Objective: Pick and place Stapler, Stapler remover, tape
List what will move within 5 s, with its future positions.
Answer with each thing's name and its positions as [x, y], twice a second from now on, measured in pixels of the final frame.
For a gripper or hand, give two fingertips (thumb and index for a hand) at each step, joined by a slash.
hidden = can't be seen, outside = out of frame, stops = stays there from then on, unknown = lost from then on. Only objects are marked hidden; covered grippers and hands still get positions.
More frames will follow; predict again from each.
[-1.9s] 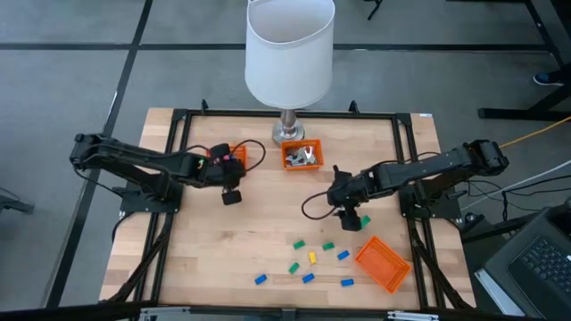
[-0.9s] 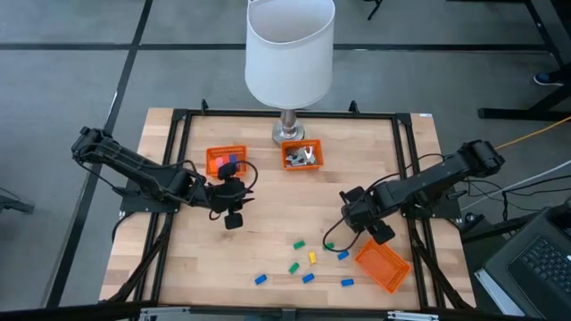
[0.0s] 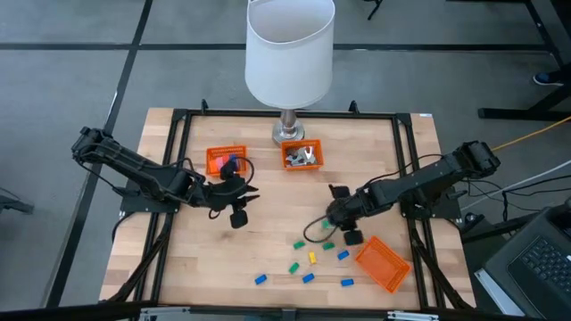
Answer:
green tape roll: [328, 223] [293, 204] [288, 193] [274, 180] [261, 166] [247, 153] hidden hidden hidden hidden [241, 154]
hand on the right: outside outside outside outside outside [449, 82]/[456, 92] [299, 66]/[306, 72] [178, 54]/[186, 56] outside outside outside
robot's left gripper: [258, 190]/[260, 194] [263, 186]/[265, 190] [276, 188]/[278, 199] [283, 187]/[285, 199] [275, 179]/[277, 184] [244, 154]/[249, 157] [236, 157]/[241, 159] stops
robot's right gripper: [334, 225]/[333, 219] [296, 203]/[296, 197] [293, 196]/[293, 190] [289, 197]/[289, 190] [289, 195]/[291, 183] [290, 191]/[296, 174] stops

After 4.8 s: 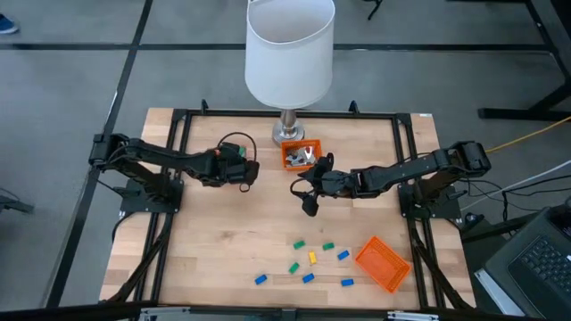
robot's left gripper: [238, 156]/[243, 158] [240, 156]/[245, 157] [238, 156]/[244, 157] [237, 158]/[243, 159] [236, 159]/[243, 160] [237, 162]/[244, 163] [241, 156]/[251, 162] [259, 165]/[265, 176] [266, 191]/[268, 204] stops
robot's right gripper: [291, 191]/[298, 175] [291, 191]/[298, 175] [291, 191]/[298, 175] [291, 191]/[298, 175] [291, 191]/[298, 175] [291, 191]/[298, 175] [291, 191]/[298, 175] [293, 192]/[300, 176] [303, 214]/[304, 196] [337, 245]/[335, 232] [369, 269]/[369, 268]

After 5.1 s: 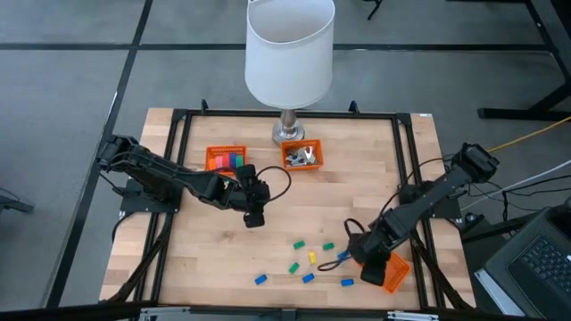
orange plastic basket: [383, 264] [376, 257] [356, 229] [342, 210] stops
robot's left gripper: [266, 187]/[268, 200] [266, 185]/[268, 198] [266, 184]/[268, 197] [266, 184]/[268, 197] [266, 185]/[269, 197] [253, 194]/[253, 207] [234, 201]/[231, 214] [227, 196]/[224, 209] [225, 185]/[223, 198] [227, 179]/[226, 192] [228, 176]/[227, 189]
robot's right gripper: [374, 269]/[374, 268] [365, 244]/[365, 244] [342, 206]/[342, 206] [325, 200]/[325, 198] [334, 236]/[333, 234] [340, 241]/[339, 233] [331, 244]/[329, 236] [325, 244]/[323, 236] [326, 246]/[325, 238] [328, 249]/[326, 240] [334, 257]/[332, 248]

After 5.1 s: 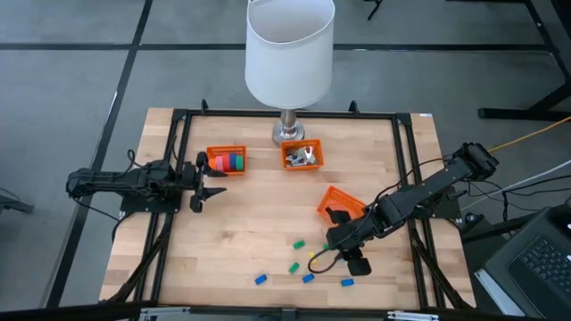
robot's right gripper: [335, 258]/[333, 250] [340, 268]/[339, 257] [347, 270]/[343, 256] [345, 258]/[341, 245] [345, 257]/[341, 245] [346, 256]/[342, 244] [344, 256]/[340, 246] [343, 253]/[342, 250] [344, 250]/[343, 247] [339, 214]/[340, 211] [335, 207]/[337, 205]

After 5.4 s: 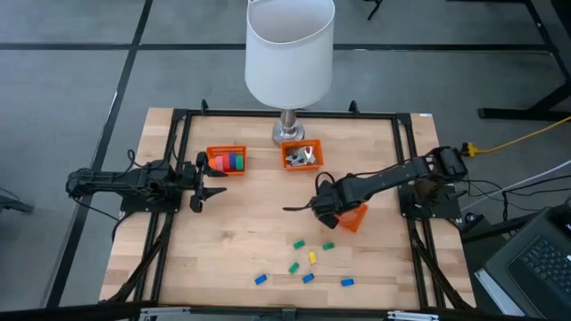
robot's right gripper: [336, 203]/[338, 200] [334, 203]/[337, 200] [334, 205]/[338, 198] [330, 212]/[333, 203] [335, 248]/[333, 237] [329, 254]/[327, 244] [327, 253]/[324, 244] [325, 251]/[323, 242] [326, 250]/[326, 246] [327, 241]/[327, 237] [326, 208]/[328, 204]

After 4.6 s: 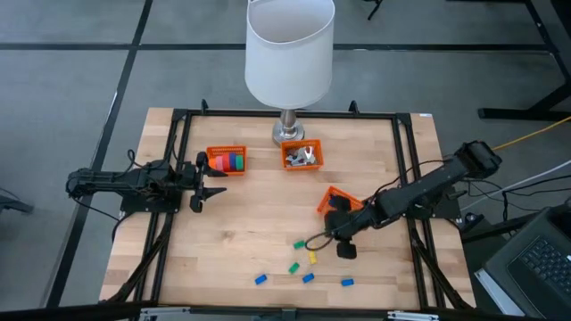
robot's right gripper: [326, 235]/[326, 231] [327, 203]/[329, 200] [327, 205]/[329, 202] [326, 208]/[329, 204] [328, 210]/[331, 205] [310, 203]/[314, 198] [287, 227]/[289, 219] [267, 227]/[268, 218] [270, 235]/[270, 226] [279, 254]/[278, 239] [294, 251]/[293, 237]

